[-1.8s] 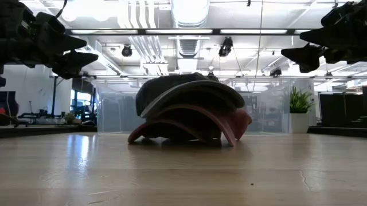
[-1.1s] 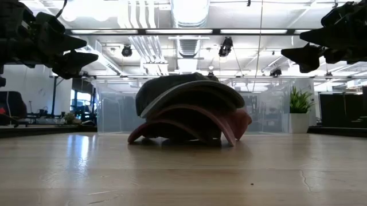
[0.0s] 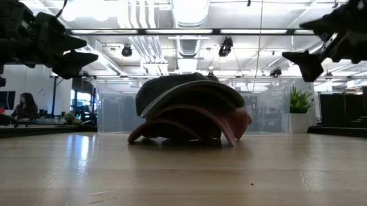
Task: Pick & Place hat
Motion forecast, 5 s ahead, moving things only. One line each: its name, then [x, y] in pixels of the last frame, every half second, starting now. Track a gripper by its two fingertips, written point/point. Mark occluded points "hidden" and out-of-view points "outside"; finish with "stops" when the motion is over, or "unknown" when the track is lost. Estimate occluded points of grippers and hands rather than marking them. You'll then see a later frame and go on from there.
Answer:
dark gray baseball cap: [190, 96] [190, 96] [190, 96] [190, 96] [190, 96] [186, 96] [168, 101] [150, 105] [146, 105] [144, 104] [159, 104]
dark gray baseball cap: [190, 103] [190, 103] [190, 103] [190, 103] [190, 103] [187, 104] [169, 107] [151, 110] [149, 109] [147, 108] [162, 108]
red baseball cap: [200, 121] [200, 121] [200, 121] [200, 121] [200, 121] [199, 121] [199, 120] [198, 120] [197, 120] [195, 119] [210, 119]
red baseball cap: [174, 128] [174, 128] [174, 128] [174, 128] [174, 128] [174, 128] [173, 128] [171, 128] [168, 128] [166, 128] [186, 127]
robot's left gripper: [95, 63]/[85, 52] [99, 67]/[95, 59] [99, 58]/[95, 39] [99, 40]/[94, 20] [95, 30]/[86, 7] [96, 32]/[88, 9] [97, 34]/[90, 11] [98, 39]/[92, 17] [87, 62]/[87, 39] [92, 109]/[96, 91] [118, 126]/[124, 109]
robot's right gripper: [299, 25]/[283, 53] [294, 5]/[281, 37] [269, 0]/[261, 32] [245, 19]/[255, 49] [236, 51]/[256, 86] [221, 86]/[237, 124] [197, 52]/[208, 88] [185, 77]/[192, 91] [181, 73]/[191, 95] [173, 66]/[187, 92] [168, 68]/[184, 91]

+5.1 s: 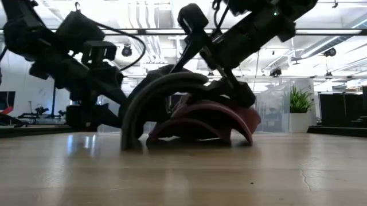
dark gray baseball cap: [162, 104] [175, 98] [181, 96] [168, 95] [168, 93] [172, 93] [173, 92] [172, 92] [176, 95] [175, 96] [172, 96]
dark gray baseball cap: [165, 108] [181, 100] [191, 100] [178, 96] [178, 94] [183, 94] [186, 94] [189, 76] [232, 36] [243, 65] [249, 112]
red baseball cap: [213, 119] [231, 118] [245, 118] [245, 118] [247, 118] [248, 118] stops
red baseball cap: [190, 127] [210, 126] [224, 125] stops
robot's left gripper: [124, 125]/[130, 107] [130, 96]/[133, 74] [123, 101]/[127, 83] [135, 104]/[139, 86] [149, 105]/[154, 86] [152, 102]/[156, 83] [152, 101]/[156, 82] [152, 101]/[156, 81] [137, 93]/[141, 75] [139, 94]/[144, 76] [138, 94]/[145, 76]
robot's right gripper: [167, 78]/[183, 100] [167, 62]/[172, 70] [175, 60]/[191, 79] [200, 36]/[223, 57] [185, 16]/[207, 42] [184, 35]/[203, 54] [182, 56]/[201, 73] [185, 50]/[185, 50] [234, 4]/[234, 4] [242, 51]/[242, 51] [249, 79]/[253, 82]

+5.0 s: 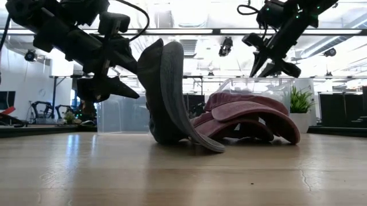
dark gray baseball cap: [172, 96] [177, 94] [183, 92] [186, 92] [192, 85] [217, 54] [241, 38] [244, 65] [247, 92] [248, 102] [248, 102]
robot's left gripper: [138, 94]/[145, 76] [136, 102]/[144, 84] [145, 92]/[152, 71] [146, 90]/[152, 69] [150, 83]/[155, 61] [143, 57]/[145, 30] [143, 54]/[146, 28] [148, 64]/[152, 43] [152, 71]/[156, 52] [176, 79]/[181, 63] [194, 105]/[202, 90]
robot's right gripper: [249, 79]/[253, 82] [225, 23]/[233, 38] [184, 16]/[203, 39] [165, 30]/[189, 54] [179, 49]/[191, 59] outside [242, 26]/[242, 26] [245, 74]/[245, 74] [237, 74]/[245, 76] [238, 40]/[248, 48] [261, 74]/[274, 80]

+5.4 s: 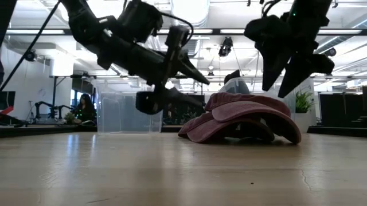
red baseball cap: [251, 118] [255, 119] [251, 107] [246, 89] [192, 70] [137, 69] [131, 111] [135, 115] stops
red baseball cap: [227, 125] [232, 126] [218, 126] [207, 125] [207, 125] [207, 125] [207, 125] [207, 125] [197, 125] [184, 126] [184, 126]
robot's left gripper: [199, 103]/[207, 85] [215, 118]/[225, 102] [238, 79]/[244, 59] [237, 73]/[237, 73] [171, 17]/[171, 17] [137, 64]/[137, 64] [129, 66]/[135, 58] [133, 26]/[135, 9] [97, 66]/[100, 47] [86, 111]/[95, 93] [108, 131]/[120, 114]
robot's right gripper: [265, 91]/[279, 98] [266, 108]/[279, 116] [263, 98]/[274, 108] [254, 72]/[263, 85] [249, 18]/[257, 32] [226, 25]/[235, 37] [221, 41]/[231, 53] [201, 92]/[213, 98] [179, 116]/[192, 123] [167, 77]/[180, 91] [190, 84]/[205, 98]

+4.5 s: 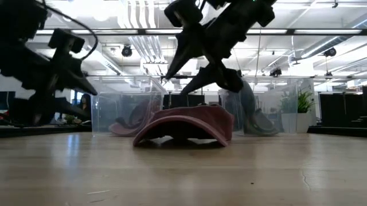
red baseball cap: [184, 126] [184, 126] [193, 126] [202, 121] [205, 122] [206, 125] [203, 125] [198, 125] [196, 125] [197, 126] [189, 126]
robot's left gripper: [86, 111]/[95, 93] [108, 131]/[120, 114] [145, 138]/[157, 125] [171, 117]/[179, 101] [172, 102]/[177, 82] [169, 108]/[176, 89] [153, 134]/[162, 124] [153, 135]/[162, 125] [155, 132]/[164, 121] [167, 97]/[172, 85] [178, 99]/[182, 91]
robot's right gripper: [167, 77]/[180, 91] [190, 84]/[205, 98] [218, 125]/[234, 135] [221, 124]/[235, 135] [232, 114]/[245, 125] [246, 102]/[261, 112] [238, 133]/[255, 145] [212, 116]/[225, 129] [196, 82]/[209, 96] [209, 58]/[215, 65] [196, 61]/[200, 75]

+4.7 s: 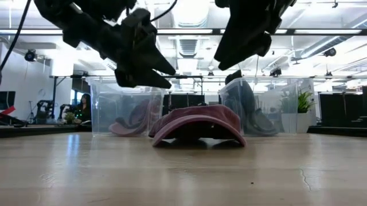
red baseball cap: [197, 126] [183, 126] [168, 127] [165, 127] [151, 127] [140, 115] [149, 84] [158, 54] [154, 60] [143, 82] [138, 91]
robot's left gripper: [170, 85]/[174, 74] [183, 109]/[189, 104] [147, 133]/[154, 124] [144, 104]/[146, 99] [134, 124]/[129, 123] [109, 130]/[98, 124] [112, 116]/[104, 104] outside outside outside outside
robot's right gripper: [217, 61]/[220, 69] [194, 67]/[201, 81] [253, 83]/[260, 91] [178, 51]/[221, 92] [143, 101]/[178, 137] [148, 92]/[175, 117] [152, 97]/[158, 103] [172, 22]/[172, 22] [167, 40]/[167, 40] [142, 63]/[143, 63] [136, 70]/[142, 72]

